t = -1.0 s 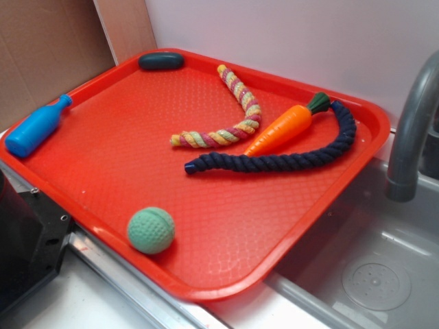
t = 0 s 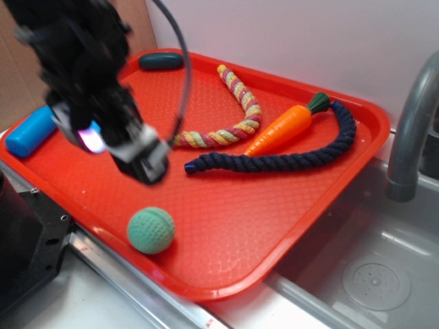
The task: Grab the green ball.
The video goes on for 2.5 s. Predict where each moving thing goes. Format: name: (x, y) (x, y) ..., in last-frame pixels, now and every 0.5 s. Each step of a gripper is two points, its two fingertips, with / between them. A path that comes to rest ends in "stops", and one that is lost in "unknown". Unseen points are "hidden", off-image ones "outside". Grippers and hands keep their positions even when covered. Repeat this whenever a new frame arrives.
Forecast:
green dimpled ball: (151, 230) (131, 214) (111, 197) (86, 159) (37, 36) hidden
robot's right gripper: (96, 139)/(139, 160) (138, 200)/(179, 229) (116, 232)/(150, 258) (87, 176)/(106, 192) (35, 55)/(51, 65) outside

